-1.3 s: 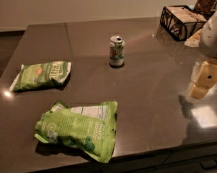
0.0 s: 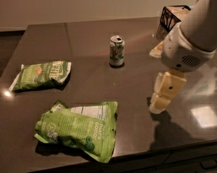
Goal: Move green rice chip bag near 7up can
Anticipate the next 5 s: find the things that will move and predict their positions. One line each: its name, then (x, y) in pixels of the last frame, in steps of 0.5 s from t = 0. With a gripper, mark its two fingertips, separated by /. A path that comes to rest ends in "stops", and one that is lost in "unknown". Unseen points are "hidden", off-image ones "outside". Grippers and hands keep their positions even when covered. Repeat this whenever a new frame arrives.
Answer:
green rice chip bag: (79, 128) (79, 128) (79, 128) (79, 128) (79, 128) (79, 128) (79, 128) (79, 126) (84, 121) (94, 103) (104, 86)
robot gripper with tan fingers: (154, 112)/(151, 54) (136, 129)/(128, 66) (120, 145)/(108, 76) (106, 156)/(93, 84) (95, 156)/(85, 92) (84, 156)/(76, 100) (80, 151)/(77, 113) (78, 143)/(79, 123) (81, 134)/(84, 122) (90, 116)/(93, 105) (100, 97)/(102, 87)

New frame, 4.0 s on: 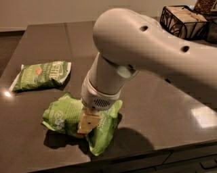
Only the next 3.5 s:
green rice chip bag: (84, 121) (94, 103) (104, 86) (117, 73) (127, 71) (131, 70) stops
robot gripper with tan fingers: (81, 134)/(84, 122) (90, 116)/(93, 105) (100, 97)/(102, 87) (110, 83)/(113, 74) (120, 81)/(121, 72) (124, 79)/(126, 70) stops

